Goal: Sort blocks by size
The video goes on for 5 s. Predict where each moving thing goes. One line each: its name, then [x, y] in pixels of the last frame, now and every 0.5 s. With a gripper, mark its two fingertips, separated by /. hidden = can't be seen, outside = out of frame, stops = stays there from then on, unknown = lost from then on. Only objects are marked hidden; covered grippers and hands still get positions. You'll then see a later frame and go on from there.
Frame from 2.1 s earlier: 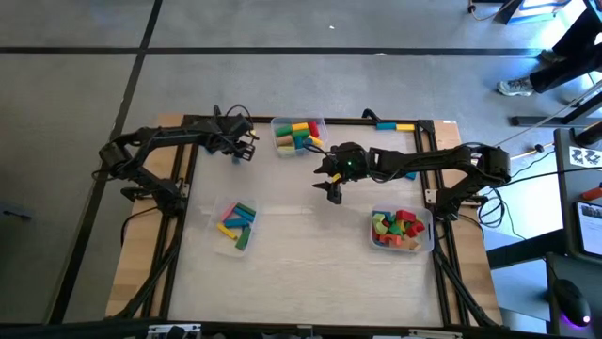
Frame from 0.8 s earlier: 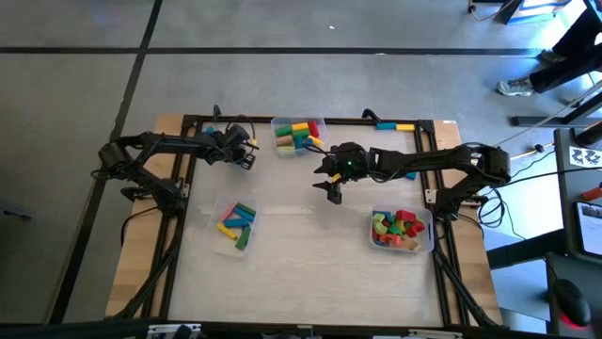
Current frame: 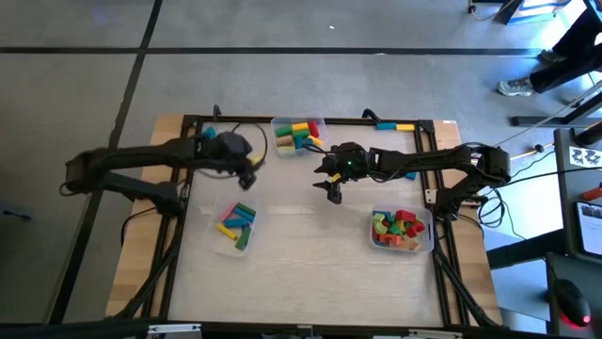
robot's left gripper: [254, 162]/[257, 166] [245, 216]/[245, 221] [233, 217]/[235, 224] [235, 192]/[239, 201] [220, 147]/[229, 153] [213, 143]/[215, 144] [206, 144]/[206, 144] [207, 146]/[207, 146] [226, 156]/[226, 156] [239, 167]/[240, 168] [242, 158]/[242, 159]

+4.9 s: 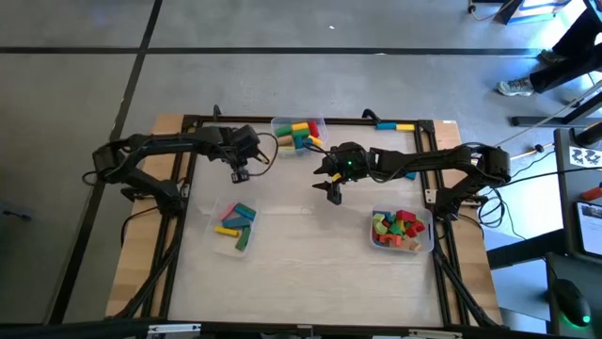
blue wooden block: hidden [239, 167] [239, 167] hidden hidden hidden hidden [241, 195] [238, 209] stops
robot's left gripper: [243, 159]/[244, 159] [245, 155]/[241, 163] [243, 155]/[236, 164] [242, 161]/[235, 169] [242, 165]/[237, 169] [240, 168]/[239, 170] [246, 171]/[246, 174] [243, 194]/[244, 197] [241, 203]/[243, 209] [240, 175]/[245, 186] [227, 129]/[235, 135]

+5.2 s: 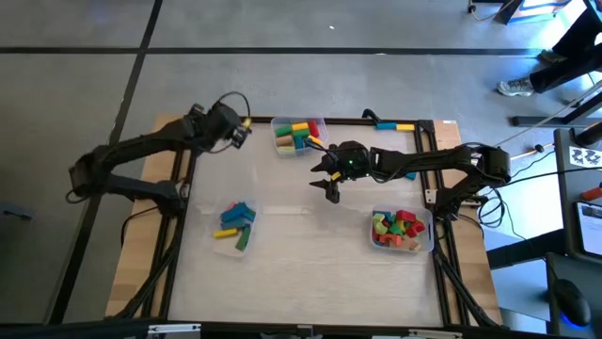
blue wooden block: [233, 212] [233, 212] [233, 212] [233, 212] [233, 212] [233, 214] [231, 225] stops
blue wooden block: hidden [220, 134] [220, 134] hidden hidden hidden hidden hidden [250, 170] stops
robot's left gripper: [223, 117]/[230, 121] [217, 113]/[219, 114] [222, 128]/[222, 129] [226, 137]/[226, 137] [239, 149]/[240, 149] [252, 174]/[252, 174] [250, 169]/[250, 169] [250, 156]/[252, 165] [251, 156]/[251, 168] [252, 163]/[250, 175] [249, 167]/[250, 177]

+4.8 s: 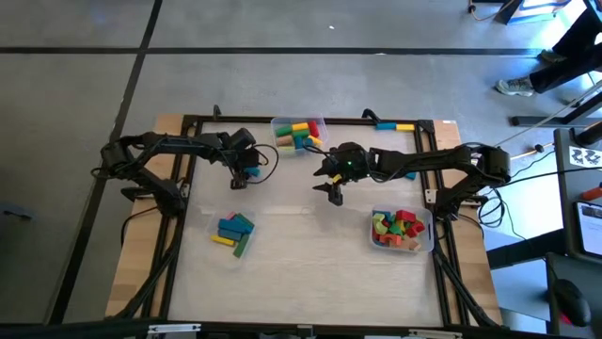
blue wooden block: [249, 170] [250, 172] [251, 173] [240, 197] [233, 218] [235, 224] [231, 245] stops
blue wooden block: [404, 171] [404, 171] [404, 171] [404, 171] [404, 171] [404, 171] [404, 171] [404, 171] [404, 171] [404, 171] [391, 172]
robot's left gripper: [251, 166]/[250, 177] [248, 169]/[249, 174] [250, 171]/[252, 176] [242, 195]/[243, 201] [226, 221]/[228, 228] [233, 222]/[235, 230] [240, 220]/[242, 231] [249, 209]/[251, 220] stops
robot's right gripper: [313, 188]/[314, 175] [312, 187]/[313, 174] [312, 187]/[313, 175] [312, 186]/[313, 174] [312, 184]/[314, 172] [323, 177]/[326, 164] [363, 157]/[372, 146] [388, 150]/[397, 142] [390, 166]/[396, 156] [396, 175]/[400, 164] [398, 174]/[400, 168]

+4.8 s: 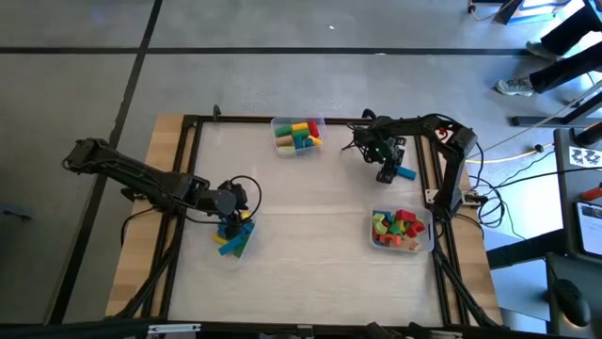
blue wooden block: [404, 171] [372, 173] [340, 175] [309, 177] [262, 214] [242, 217] [242, 222] [243, 226] stops
robot's left gripper: [249, 209]/[251, 220] [249, 209]/[252, 220] [247, 206]/[249, 218] [242, 201]/[244, 212] [243, 195]/[246, 205] [244, 184]/[246, 196] [245, 178]/[247, 190] [247, 180]/[250, 191] [246, 178]/[251, 188] [248, 170]/[253, 180] [249, 169]/[254, 180]
robot's right gripper: [397, 175]/[401, 166] [396, 171]/[398, 165] [375, 165]/[377, 159] [306, 179]/[306, 172] [265, 215]/[264, 207] [244, 217]/[245, 209] [246, 217]/[248, 199] [296, 172]/[302, 155] [359, 137]/[368, 126] [375, 118]/[388, 115] [376, 128]/[388, 126]

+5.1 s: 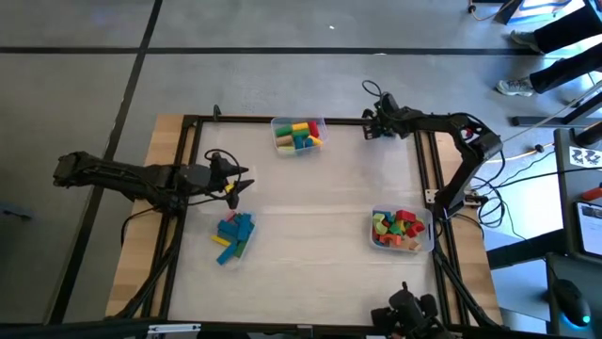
blue wooden block: hidden hidden hidden hidden hidden hidden [333, 147] [325, 159] [316, 172] [283, 206] [256, 216]
robot's right gripper: [375, 131]/[387, 128] [362, 143]/[372, 137] [362, 143]/[373, 135] [388, 142]/[400, 136] [362, 151]/[372, 145] [336, 148]/[345, 141] [335, 153]/[342, 147] [338, 151]/[342, 147] [321, 177]/[323, 172] [289, 217]/[288, 211] [258, 222]/[257, 215]

